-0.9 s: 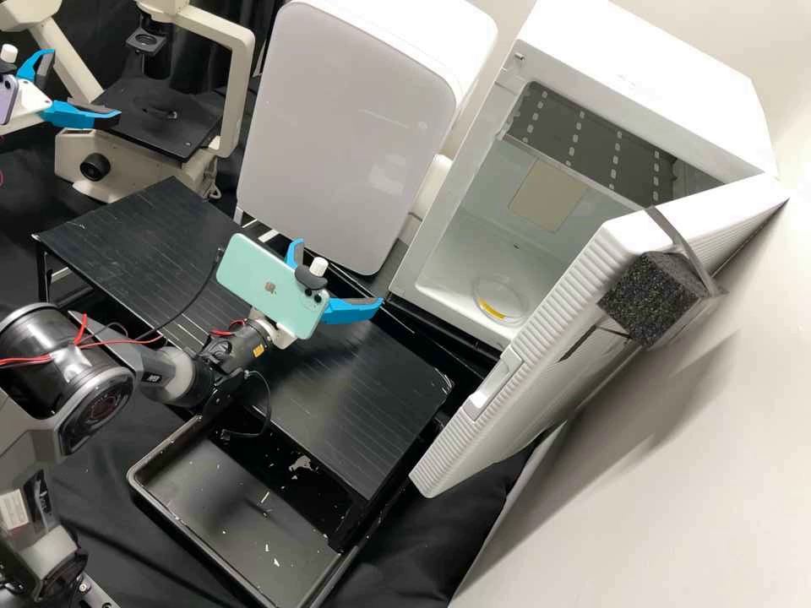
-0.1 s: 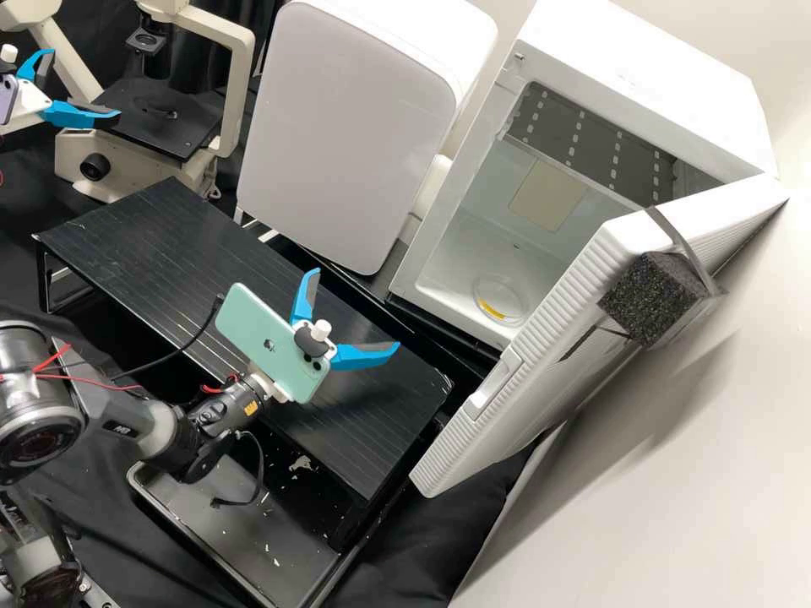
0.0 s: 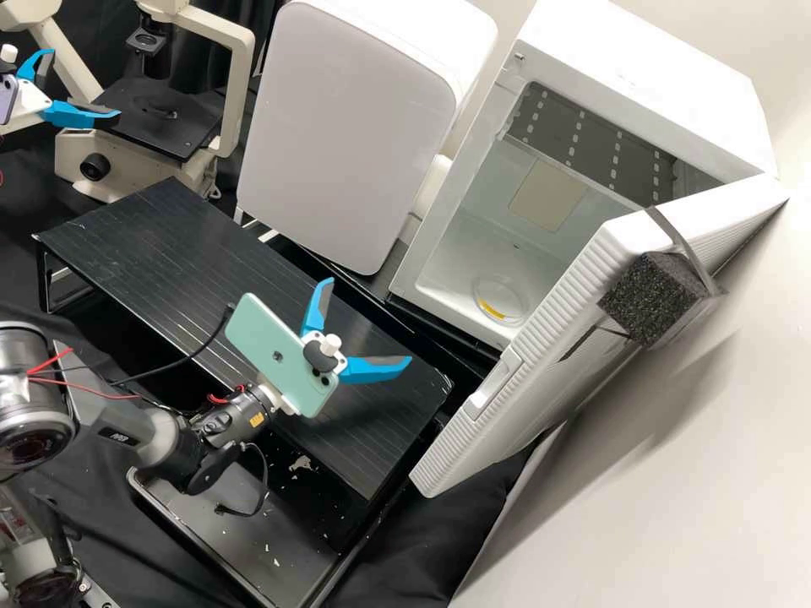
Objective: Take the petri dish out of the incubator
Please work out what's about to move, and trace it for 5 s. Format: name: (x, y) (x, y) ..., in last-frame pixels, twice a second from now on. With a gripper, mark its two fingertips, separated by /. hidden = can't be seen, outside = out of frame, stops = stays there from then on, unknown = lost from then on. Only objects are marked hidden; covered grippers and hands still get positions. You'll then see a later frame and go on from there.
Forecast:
right gripper: (333, 279)/(412, 358) (397, 289)/(470, 372) (432, 279)/(503, 356) (447, 270)/(516, 347) (464, 269)/(526, 345) (467, 268)/(532, 338) (467, 267)/(535, 333) (468, 266)/(536, 329) (469, 265)/(537, 324) (474, 266)/(536, 315) (479, 267)/(535, 307)

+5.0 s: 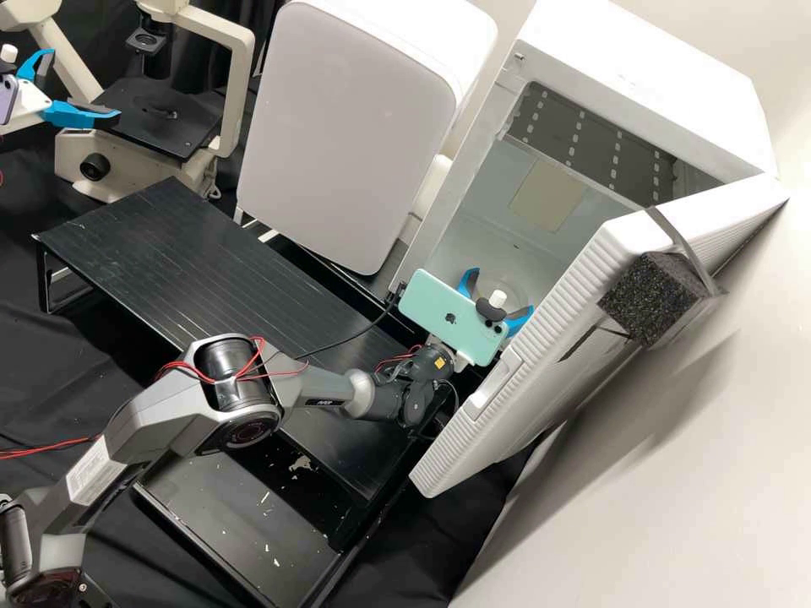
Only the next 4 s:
clear petri dish with yellow label: (501, 299) (501, 307) (492, 315) (431, 317) (318, 311) (262, 308) stops
right gripper: (479, 267)/(535, 307) (481, 277)/(536, 319) (473, 285)/(528, 329) (409, 284)/(468, 330) (292, 281)/(355, 321) (232, 283)/(300, 313) (227, 285)/(300, 316) (231, 281)/(317, 325) (238, 277)/(335, 343)

